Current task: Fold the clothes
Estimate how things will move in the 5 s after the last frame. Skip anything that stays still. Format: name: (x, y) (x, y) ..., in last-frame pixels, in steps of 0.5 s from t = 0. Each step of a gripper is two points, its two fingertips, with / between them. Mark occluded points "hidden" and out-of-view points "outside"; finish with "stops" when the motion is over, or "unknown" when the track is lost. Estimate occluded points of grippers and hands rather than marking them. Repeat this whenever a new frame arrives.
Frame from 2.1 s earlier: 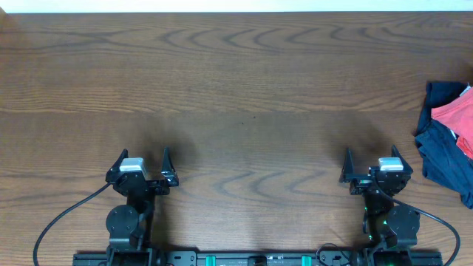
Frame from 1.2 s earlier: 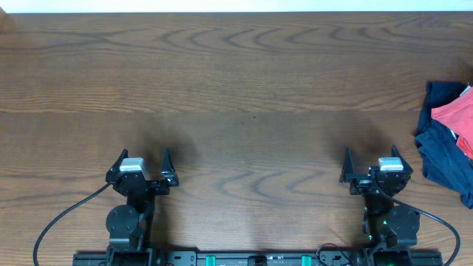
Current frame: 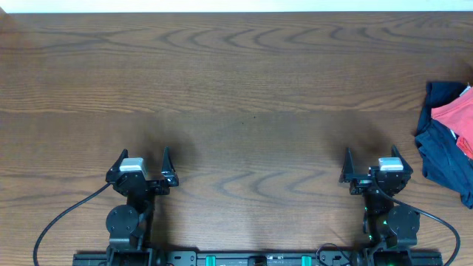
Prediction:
robot's left gripper: (128, 152)/(166, 149) (128, 152)/(166, 149) (128, 152)/(166, 149) (124, 152)/(163, 148) (121, 149)/(161, 143) stops
robot's right gripper: (348, 148)/(390, 147) (348, 148)/(390, 147) (343, 149)/(385, 146) (349, 145)/(391, 143) (354, 118)/(398, 117) (390, 91)/(425, 97) (420, 116)/(440, 124) (436, 108)/(453, 117) (432, 108)/(451, 118) (430, 109)/(448, 118) (444, 116)/(444, 116)

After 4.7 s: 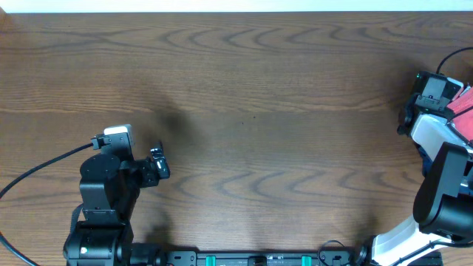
red T-shirt: (463, 120) (464, 119) (448, 92) (392, 84) (336, 75) (307, 76) (316, 84) (285, 87) (280, 96) (274, 102) (253, 103)
robot's left gripper: (119, 147)/(160, 142) (119, 147)/(160, 142) (119, 147)/(160, 142) (119, 147)/(160, 142) (119, 147)/(160, 142) (119, 147)/(160, 142) (119, 147)/(160, 142) (119, 147)/(160, 142) (119, 147)/(160, 142) (119, 147)/(160, 142) (132, 133)/(168, 125)
robot's right gripper: (435, 112)/(447, 118) (443, 116)/(443, 116) (433, 17)/(433, 17) outside (347, 7)/(347, 7) (357, 7)/(357, 7) (368, 24)/(368, 24) (330, 12)/(330, 12) (346, 46)/(346, 46) (244, 43)/(244, 43) (209, 64)/(209, 64)

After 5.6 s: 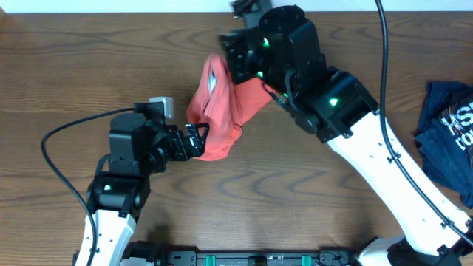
red T-shirt: (228, 103) (232, 100) (235, 99) (234, 100) (233, 101) (222, 109) (198, 128) (173, 148) (165, 150) stops
robot's left gripper: (177, 126)/(208, 125) (184, 138)/(214, 136) (188, 146)/(209, 147) (186, 134)/(208, 136) (210, 143)/(211, 144) (199, 111)/(200, 112) (121, 105)/(122, 105) (95, 85)/(96, 84) (84, 84)/(86, 83) stops
robot's right gripper: (226, 39)/(235, 36) (324, 56)/(335, 56) (324, 59)/(335, 59) (324, 59)/(334, 59) (324, 59)/(334, 59) (316, 62)/(327, 62) (280, 94)/(291, 89) (241, 127)/(252, 117) (220, 142)/(232, 132) (221, 150)/(231, 141) (238, 157)/(238, 157)

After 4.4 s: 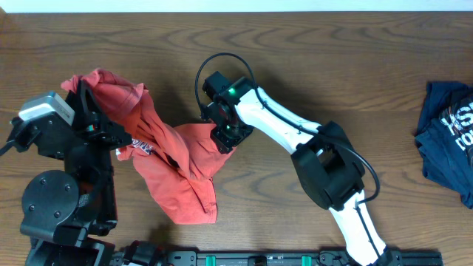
red T-shirt: (164, 149) (164, 150) (180, 142) (190, 137) (188, 138) (188, 138) (187, 137) (190, 136) (197, 138) (203, 141) (207, 143)
robot's left gripper: (81, 83)/(82, 83) (83, 86)/(84, 85) (87, 89)/(88, 88) (94, 89)/(96, 88) (94, 89)/(96, 88) (94, 89)/(96, 88) (95, 89)/(96, 88) (95, 89)/(97, 89) (97, 91)/(99, 90) (103, 95)/(104, 95) (121, 92)/(122, 91)
robot's right gripper: (221, 151)/(232, 142) (231, 150)/(231, 150) (301, 52)/(313, 51) (291, 115)/(306, 112) (249, 157)/(259, 147) (244, 151)/(253, 142) (252, 145)/(252, 145) (311, 97)/(311, 97) (323, 137)/(323, 137) (305, 137)/(305, 137) (297, 144)/(310, 136)

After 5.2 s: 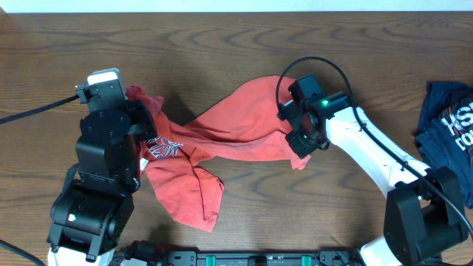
red T-shirt: (207, 143) (207, 143) (207, 143) (207, 143) (207, 141) (207, 131) (229, 132) (251, 132) (266, 115) (268, 70) (272, 44)
robot's left gripper: (121, 92)/(122, 91) (121, 91)/(122, 91) (121, 91)/(122, 91) (121, 91)/(122, 91) (121, 88)/(122, 87) (94, 75)/(95, 74) (42, 100)/(44, 99) (102, 50)/(103, 50) outside outside (157, 62)/(158, 62)
robot's right gripper: (293, 150)/(305, 142) (291, 158)/(303, 150) (293, 160)/(306, 151) (300, 157)/(300, 157) (305, 138)/(305, 138) (390, 59)/(390, 59) outside (416, 29)/(416, 29) (363, 8)/(363, 8) outside (420, 56)/(420, 56)

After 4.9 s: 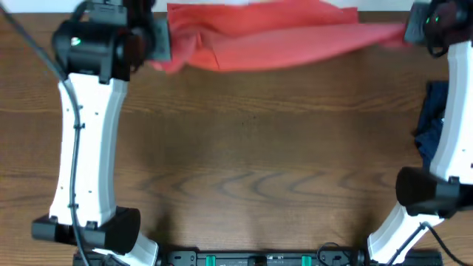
red T-shirt: (270, 33) (279, 87) (272, 98) (267, 112) (266, 111) (268, 96) (269, 95) (269, 95) (269, 95) (269, 95) (261, 100)
robot's left gripper: (152, 43)/(153, 43) (178, 129)/(179, 129) (176, 167)/(177, 167) (164, 194)/(165, 194) (167, 168)/(168, 167) (166, 129)/(167, 128) (166, 110)/(167, 110) (148, 133)/(164, 116) (152, 150)/(166, 138) (158, 149)/(159, 148) (135, 163)/(135, 163)
robot's right gripper: (426, 35)/(426, 35) (397, 100)/(397, 100) (375, 146)/(375, 146) (389, 161)/(389, 161) (394, 151)/(394, 151) (397, 118)/(397, 118) (389, 113)/(389, 113) (386, 117)/(386, 117) stops

